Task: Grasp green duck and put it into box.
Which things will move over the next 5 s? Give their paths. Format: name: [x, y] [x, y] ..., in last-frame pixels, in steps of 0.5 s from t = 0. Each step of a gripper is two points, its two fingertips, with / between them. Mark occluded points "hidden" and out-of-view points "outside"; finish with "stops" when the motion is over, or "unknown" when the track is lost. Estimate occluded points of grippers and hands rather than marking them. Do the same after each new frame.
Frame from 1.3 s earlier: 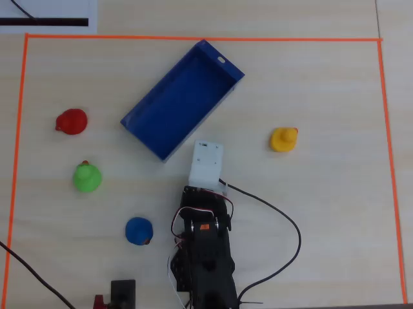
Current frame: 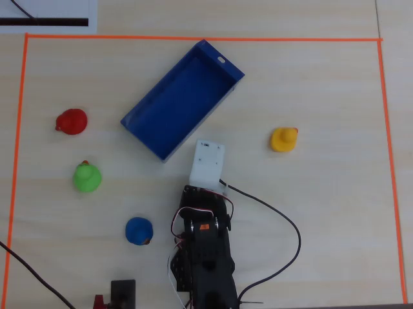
gripper: [200, 191]/[199, 190] [199, 188]/[199, 188] [200, 177]/[191, 174] [124, 172]/[103, 170] [92, 172]/[70, 173] [92, 174]/[70, 176] [94, 169]/[73, 170] [99, 140]/[94, 139] [175, 85]/[171, 83] [187, 103]/[167, 94] [183, 137]/[183, 137]

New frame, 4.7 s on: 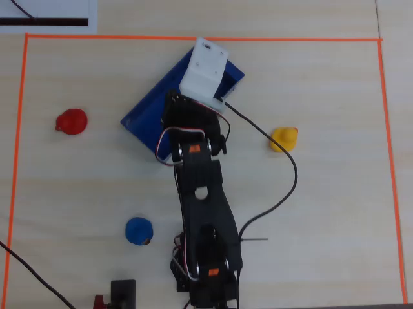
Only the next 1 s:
gripper: [186, 94]/[178, 91] [192, 157]/[192, 157] [196, 192]/[196, 192]

